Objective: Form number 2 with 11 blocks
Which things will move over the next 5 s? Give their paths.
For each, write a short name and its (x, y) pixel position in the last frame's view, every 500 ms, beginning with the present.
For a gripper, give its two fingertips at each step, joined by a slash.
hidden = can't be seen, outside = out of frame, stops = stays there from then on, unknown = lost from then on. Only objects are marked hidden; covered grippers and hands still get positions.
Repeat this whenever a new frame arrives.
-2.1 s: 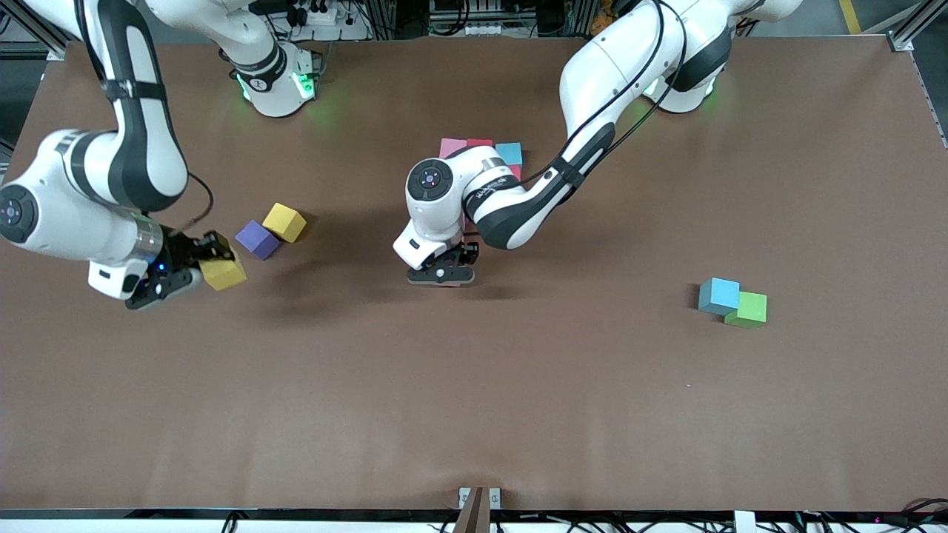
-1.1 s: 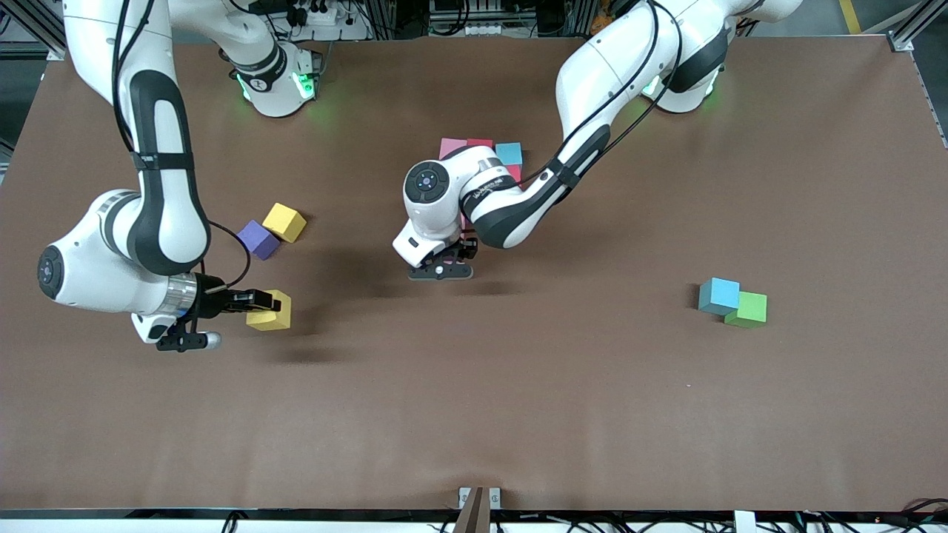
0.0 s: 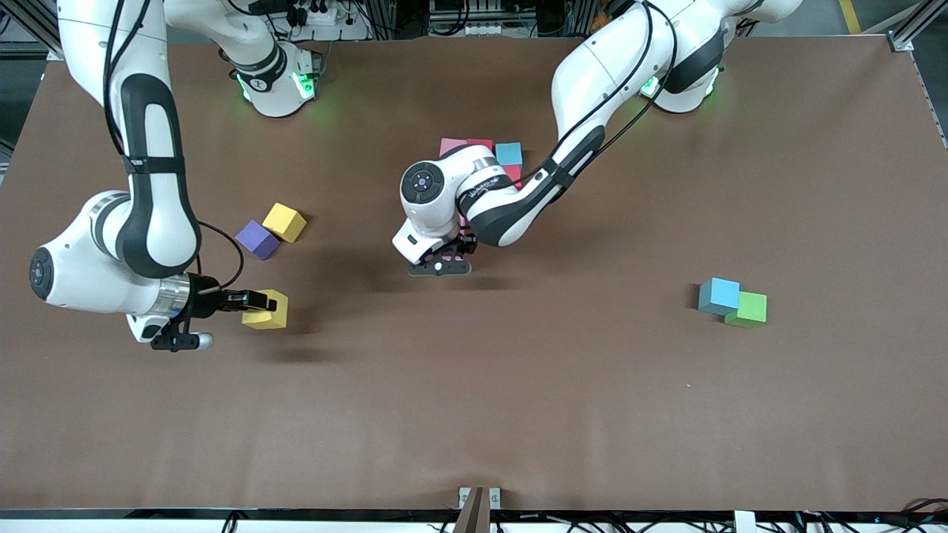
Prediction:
yellow block: (265, 309) (264, 308) (264, 308) (264, 308) (270, 307) (294, 305) (341, 296) (416, 278) (471, 261) (483, 249) hidden
robot's left gripper: (437, 255)/(459, 254) (437, 255)/(460, 254) (429, 251)/(467, 250) (435, 252)/(471, 251) (432, 253)/(469, 252) (448, 262)/(490, 257) (552, 288)/(597, 272) (609, 309)/(652, 287) (640, 319)/(682, 296) (670, 325)/(714, 303) (683, 325)/(727, 307)
robot's right gripper: (257, 307)/(275, 306) (256, 307)/(274, 306) (256, 307)/(274, 306) (256, 307)/(274, 305) (256, 306)/(274, 305) (263, 308)/(282, 306) (333, 297)/(352, 286) (404, 278)/(419, 259) (459, 265)/(469, 243) (475, 268)/(480, 245) (487, 264)/(489, 242)

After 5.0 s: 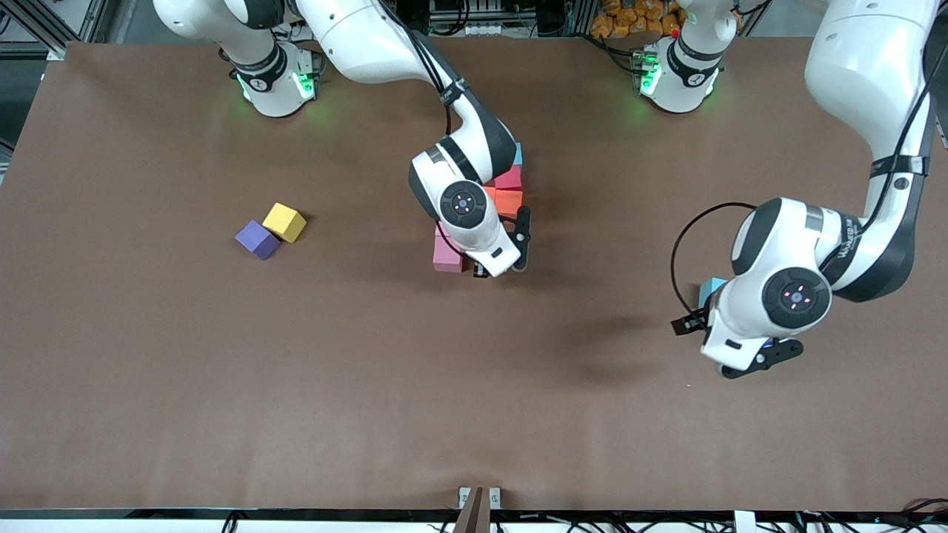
light blue block: (718, 296) (718, 296) (718, 296) (718, 296) (718, 296) (718, 296) (718, 296) (718, 296) (717, 296) (702, 295) (642, 288)
robot's left gripper: (685, 324)/(730, 307) (689, 304)/(725, 282) (704, 288)/(731, 262) (732, 286)/(756, 257) (743, 312)/(748, 275) (732, 318)/(730, 280) (729, 318)/(728, 280) (726, 316)/(727, 279) (722, 314)/(725, 277) (713, 310)/(719, 288) (671, 310)/(682, 292)
robot's right gripper: (487, 264)/(489, 242) (473, 261)/(474, 239) (471, 257)/(473, 236) (471, 258)/(473, 237) (470, 264)/(473, 242) (470, 265)/(472, 244) (469, 271)/(473, 247) (469, 282)/(475, 244) (470, 267)/(474, 228) (390, 292)/(406, 249) (265, 305)/(306, 277)

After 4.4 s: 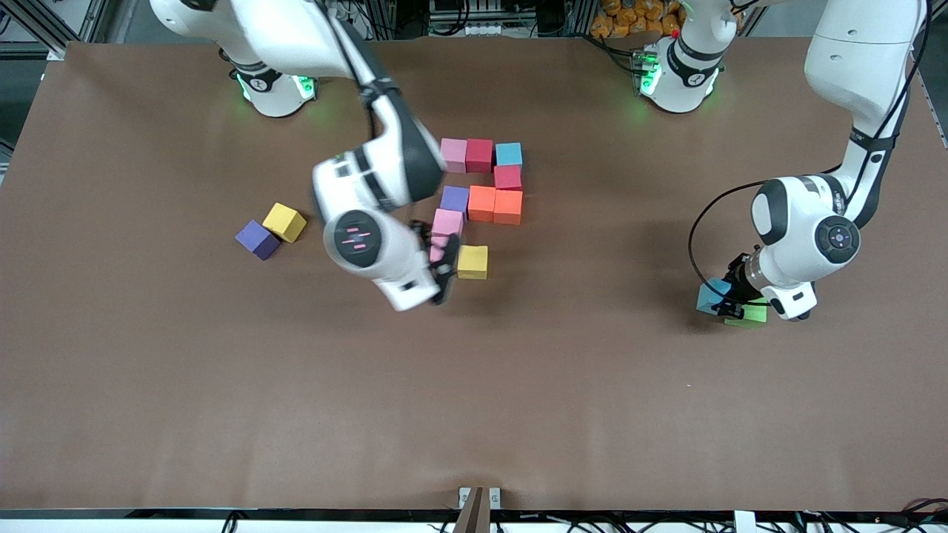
light blue block: (715, 296) (655, 290) (595, 284) (551, 278) (532, 272) (513, 266) (505, 264) stops
robot's left gripper: (717, 309)/(722, 287) (684, 311)/(694, 293) (610, 301)/(619, 280) (532, 288)/(536, 267) (514, 282)/(514, 260) (504, 275)/(505, 253) (504, 275)/(504, 253) (504, 275)/(505, 253) (504, 281)/(505, 244) (500, 289)/(504, 253) (510, 299)/(529, 264)
robot's right gripper: (417, 285)/(430, 243) (290, 307)/(326, 274) (163, 286)/(208, 267) (107, 267)/(155, 258) (85, 244)/(137, 236) (91, 239)/(147, 230) (96, 220)/(152, 217) (98, 216)/(154, 213) stops

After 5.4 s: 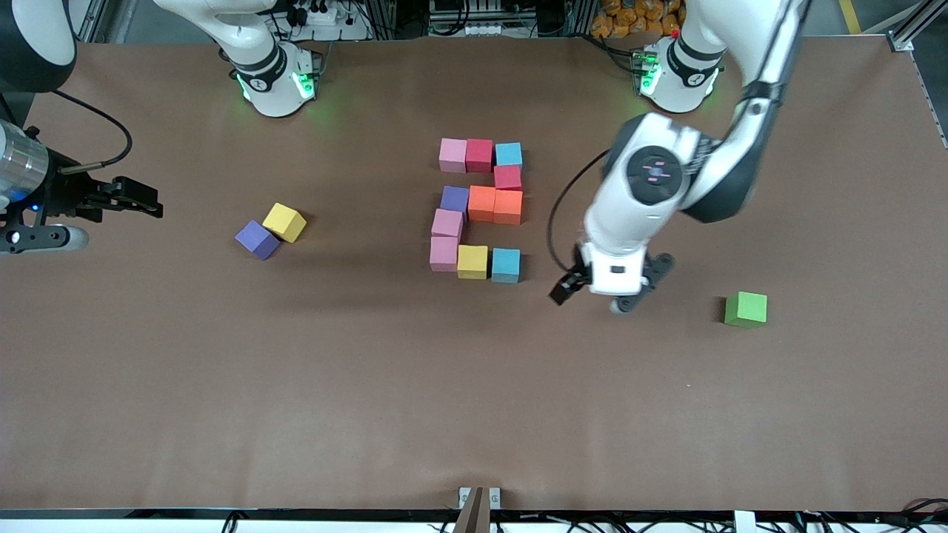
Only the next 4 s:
robot's left gripper: (559, 299)/(590, 268) (654, 281)/(698, 260) (712, 248)/(759, 232) (749, 211)/(804, 198) (770, 180)/(830, 167) (811, 181)/(875, 170) (799, 199)/(863, 191) (784, 196)/(848, 195) (784, 196)/(848, 195)
robot's right gripper: (105, 217)/(160, 212) (106, 216)/(162, 212) (114, 209)/(170, 205) (120, 203)/(175, 199) stops

